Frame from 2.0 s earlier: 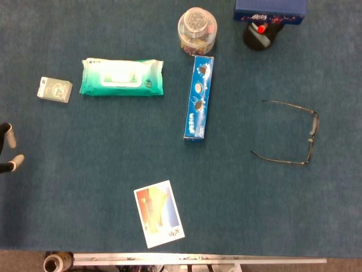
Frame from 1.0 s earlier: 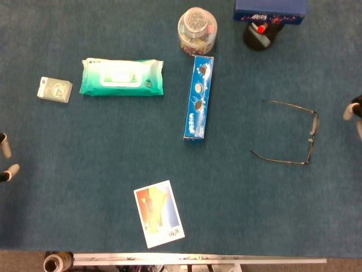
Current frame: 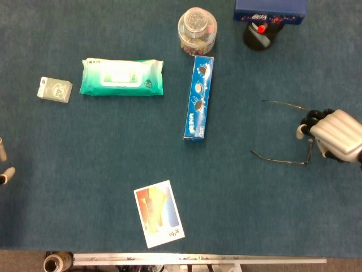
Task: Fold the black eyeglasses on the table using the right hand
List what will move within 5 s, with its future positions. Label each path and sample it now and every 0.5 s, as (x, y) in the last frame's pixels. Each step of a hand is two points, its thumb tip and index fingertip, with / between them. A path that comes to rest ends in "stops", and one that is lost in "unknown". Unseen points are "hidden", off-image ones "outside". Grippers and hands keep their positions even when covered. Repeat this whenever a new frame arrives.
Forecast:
black eyeglasses: (294, 134) (294, 134) (294, 134) (294, 134) (294, 134) (307, 137) (335, 144) (332, 141) stops
right hand: (317, 140)/(300, 138) (313, 143)/(298, 142) (309, 143)/(293, 141) (314, 147)/(299, 145) (314, 145)/(302, 144) (324, 147)/(320, 149) (343, 152)/(340, 156) (342, 150)/(338, 154) (339, 140)/(330, 142) (332, 137)/(318, 134) (324, 155)/(298, 127)

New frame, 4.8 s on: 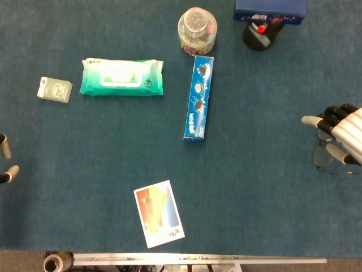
left hand: (18, 167)/(8, 158) (19, 166)/(9, 157) (22, 166)/(12, 156) (24, 165)/(15, 156) (25, 165)/(16, 156) (26, 166)/(17, 156) (29, 166)/(20, 157) (29, 167)/(20, 158) (28, 167)/(19, 158) (27, 168)/(18, 159) (26, 170)/(16, 160)
right hand: (327, 146)/(303, 120) (321, 168)/(290, 138) (324, 175)/(291, 147) (328, 178)/(295, 153) (330, 176)/(299, 152) (337, 175)/(307, 152) (344, 173)/(314, 150) (348, 165)/(320, 140) (350, 156)/(323, 131) (349, 148)/(325, 123) (347, 146)/(323, 121)

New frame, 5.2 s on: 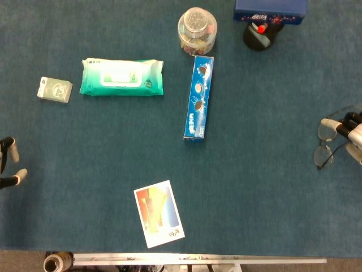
right hand: (346, 145)/(322, 121) (345, 145)/(320, 121) (336, 143)/(310, 119) (333, 139)/(309, 116) (331, 137)/(308, 113) (328, 134)/(305, 112) (327, 134)/(303, 112) (326, 135)/(303, 113) (325, 134)/(302, 113) (322, 133)/(299, 112) (320, 126)/(297, 102)

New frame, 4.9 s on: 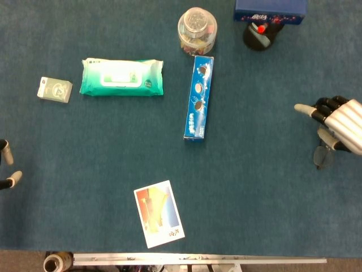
right hand: (318, 130)/(295, 107) (326, 110)/(304, 84) (351, 97)/(331, 67) (361, 101)/(355, 67) outside outside (361, 108)/(356, 71) (359, 118)/(346, 81) (361, 118)/(350, 80) (358, 107)/(345, 68) (352, 103)/(339, 60)

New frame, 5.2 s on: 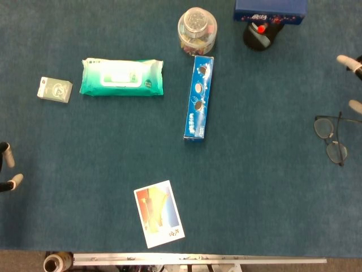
right hand: (350, 103)/(338, 58) (343, 111)/(330, 66) (342, 119)/(326, 76) (341, 128)/(325, 86) (339, 134)/(324, 93) (339, 137)/(323, 96) (342, 136)/(326, 94) (341, 140)/(325, 99) (340, 144)/(324, 105) (339, 147)/(322, 109) (339, 149)/(321, 112)

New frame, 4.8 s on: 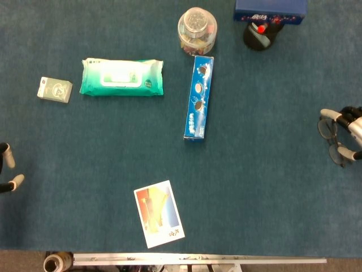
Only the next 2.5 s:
left hand: (23, 176)/(12, 167) (23, 177)/(12, 168) (23, 176)/(12, 167) (25, 167)/(14, 158) (28, 158)/(19, 148) (29, 153)/(19, 143)
right hand: (338, 148)/(321, 112) (339, 151)/(322, 113) (343, 146)/(326, 105) (359, 129)/(350, 83) outside outside

